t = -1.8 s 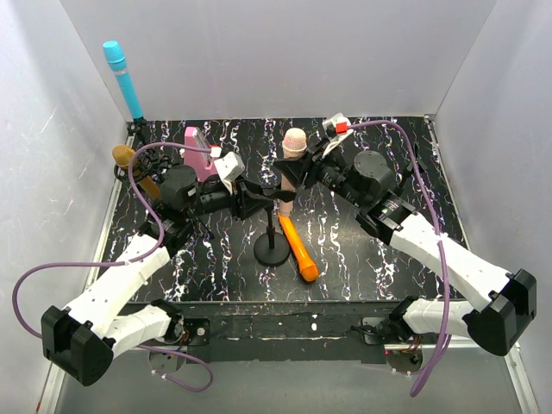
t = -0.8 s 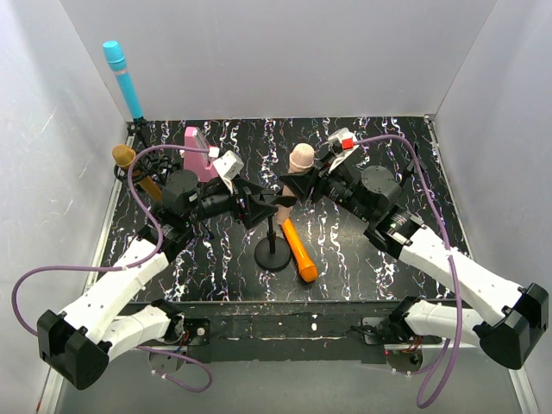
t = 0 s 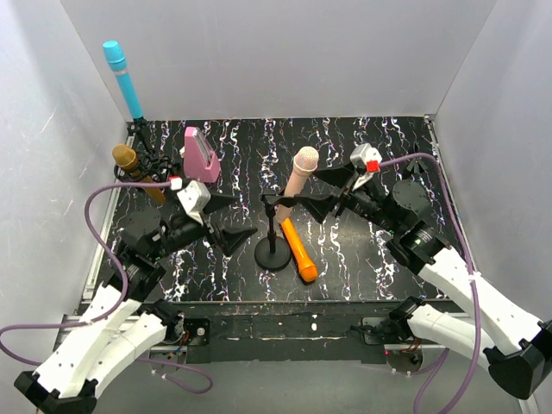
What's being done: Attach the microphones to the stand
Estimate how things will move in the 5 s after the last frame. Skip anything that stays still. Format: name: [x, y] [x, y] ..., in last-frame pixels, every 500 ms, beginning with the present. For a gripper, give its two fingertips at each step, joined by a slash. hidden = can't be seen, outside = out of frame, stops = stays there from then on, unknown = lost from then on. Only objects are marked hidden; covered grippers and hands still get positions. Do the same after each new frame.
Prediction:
pale pink microphone: [296, 183] [296, 183] [296, 183] [296, 181] [284, 160] [269, 118] [262, 102] [256, 100] stops
black round-base microphone stand: [273, 235] [273, 235] [273, 235] [273, 233] [262, 216] [251, 177] [250, 159] stops
robot's left gripper: [239, 198]/[258, 226] [253, 219]/[270, 246] [263, 216]/[281, 242] [268, 216]/[279, 230] [266, 212]/[268, 214] [250, 162]/[253, 163] [249, 148]/[251, 149] [243, 150]/[253, 153] [240, 156]/[262, 165] [228, 184]/[251, 194] [216, 205]/[239, 210]
robot's right gripper: [295, 195]/[312, 172] [320, 225]/[331, 195] [337, 249]/[340, 219] [338, 249]/[346, 224] [340, 250]/[350, 229] [347, 245]/[363, 226] [351, 241]/[367, 223] [351, 241]/[367, 223] [352, 245]/[367, 225] [374, 220]/[402, 212] [406, 196]/[440, 200]

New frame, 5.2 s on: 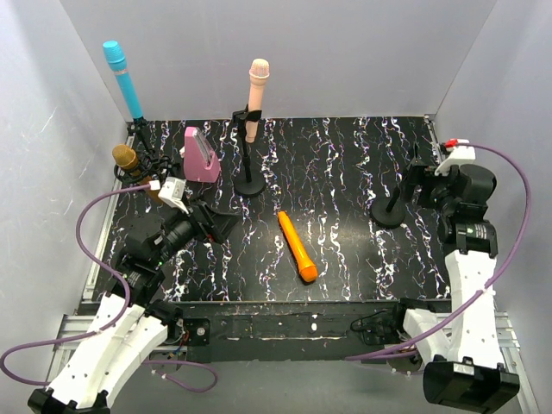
black round-base microphone stand: [398, 191] [398, 191] [398, 191] [378, 196] [326, 212] [326, 224] [332, 230] [334, 235] stops
robot's left gripper: [219, 210]/[241, 215] [223, 210]/[245, 216] [225, 214]/[246, 219] [224, 217]/[245, 222] [224, 217]/[245, 224] [226, 220]/[246, 227] [229, 221]/[248, 229] [237, 227]/[254, 239] [239, 218]/[254, 239] [242, 210]/[256, 234] [274, 223]/[277, 256]
robot's right gripper: [402, 183]/[434, 184] [404, 151]/[433, 152] [407, 155]/[418, 155] [401, 153]/[405, 152] [337, 180]/[338, 176] [331, 193]/[332, 188] [339, 199]/[339, 194] [340, 206]/[344, 180] [353, 197]/[364, 169] [357, 212]/[370, 188] [355, 238]/[365, 216]

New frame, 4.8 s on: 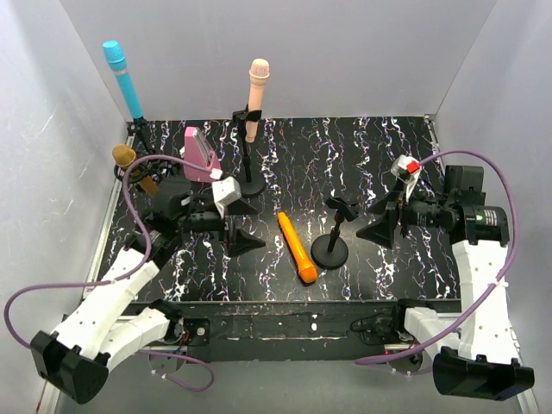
orange microphone: [298, 248] [298, 248] [304, 247] [305, 246] [305, 246] [293, 257] [287, 268] [290, 276] [285, 275] [278, 233] [285, 192]
robot's left gripper: [259, 213]/[266, 243] [288, 240]/[284, 272] [296, 250]/[287, 278] [300, 241]/[291, 271] [309, 236]/[299, 264] [292, 247]/[290, 261] [273, 251]/[281, 271] [301, 269]/[299, 291] [298, 271]/[299, 282] [289, 221]/[297, 231] [292, 170]/[302, 178]
robot's right gripper: [356, 232]/[366, 210] [354, 247]/[364, 225] [366, 227]/[387, 219] [364, 224]/[384, 217] [360, 231]/[377, 218] [360, 231]/[378, 217] [361, 231]/[378, 217] [361, 231]/[379, 217] [360, 234]/[377, 220] [360, 246]/[368, 219] [350, 228]/[354, 199]

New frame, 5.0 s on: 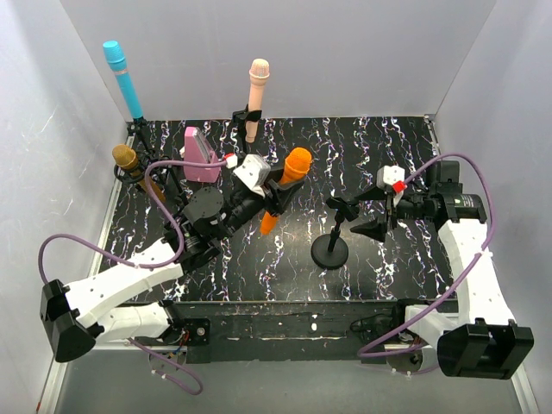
orange microphone: [285, 190] [308, 179] [328, 180] [336, 186] [336, 189] [337, 192] [339, 197] [341, 203] [344, 209] [346, 213] [346, 213]
black round-base microphone stand: [334, 235] [334, 235] [333, 236] [333, 239] [332, 241] [332, 244] [333, 246] [335, 249] stops
robot's left gripper: [292, 169]/[303, 178] [317, 161]/[325, 171] [336, 161]/[343, 172] [349, 170]/[354, 180] [348, 173]/[353, 183] [351, 179]/[355, 190] [353, 185]/[356, 195] [355, 189]/[359, 200] [344, 175]/[355, 204] [298, 192]/[314, 223] [258, 217]/[276, 241]
robot's right gripper: [350, 228]/[354, 198] [343, 225]/[344, 201] [344, 218]/[344, 208] [343, 219]/[343, 208] [342, 221]/[342, 209] [341, 230]/[342, 211] [341, 224]/[342, 214] [343, 236]/[345, 211] [349, 237]/[354, 211] [347, 255]/[350, 229] [345, 245]/[346, 226]

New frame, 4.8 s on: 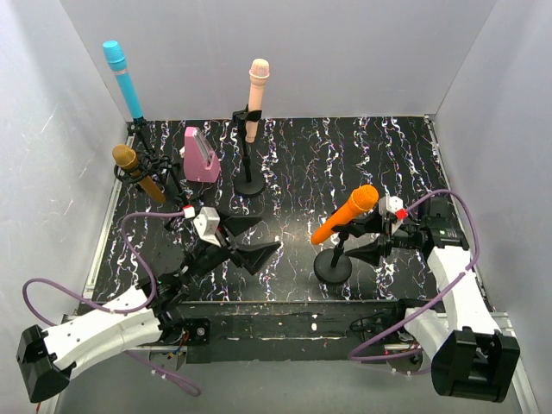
orange microphone: [346, 213] [346, 213] [347, 198] [368, 157] [352, 139] [319, 143] [313, 147] [318, 148] [303, 147] [269, 141] [245, 136]
black round-base microphone stand: [337, 251] [337, 251] [341, 245] [360, 207] [348, 191] [325, 201] [321, 205] [321, 205] [308, 206] [282, 204] [262, 202]
robot's left gripper: [262, 217]/[280, 241] [261, 219]/[281, 241] [262, 221]/[281, 242] [258, 222]/[277, 244] [264, 219]/[285, 241] [270, 215]/[292, 236] [305, 210]/[327, 231] [325, 208]/[331, 214] [316, 216]/[319, 219] [299, 211]/[303, 214] [268, 206]/[272, 209]
robot's right gripper: [345, 251]/[347, 229] [340, 247]/[340, 228] [334, 237]/[334, 237] [372, 169]/[372, 168] [347, 178]/[347, 177] [313, 190]/[313, 189] [312, 193]/[312, 192] [313, 196]/[312, 195] [317, 206]/[312, 191] [321, 218]/[314, 202] [328, 172]/[349, 156]

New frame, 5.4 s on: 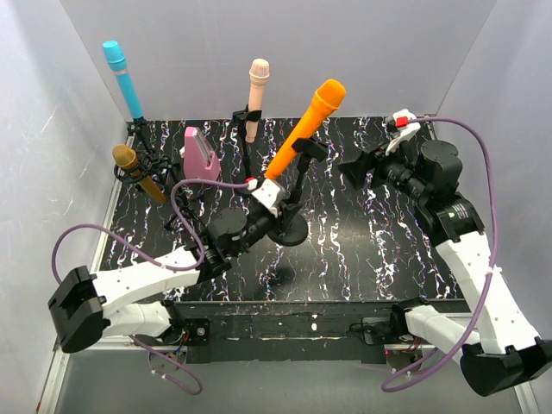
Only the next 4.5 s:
orange microphone: [307, 128] [311, 100] [316, 99] [317, 103] [342, 114] [335, 111] [329, 115] [342, 130] stops
black round-base microphone stand: [296, 195] [314, 170] [321, 171] [325, 173] [345, 176] [341, 168] [333, 167] [336, 176] stops
robot's left gripper: [296, 198]/[300, 201] [316, 177]/[320, 180] [326, 180]/[329, 182] [326, 179]/[335, 184] [286, 190]/[310, 207] [253, 205]/[278, 219] [255, 211]/[281, 226] [256, 211]/[281, 226] [253, 213]/[279, 228] [236, 208]/[267, 218]
robot's right gripper: [338, 165]/[360, 154] [322, 176]/[332, 165] [316, 157]/[322, 150] [314, 153]/[315, 152] [340, 154]/[341, 153] [333, 147]/[334, 146] [326, 149]/[327, 148] [325, 158]/[339, 145] [335, 177]/[352, 161] [366, 174]/[391, 157]

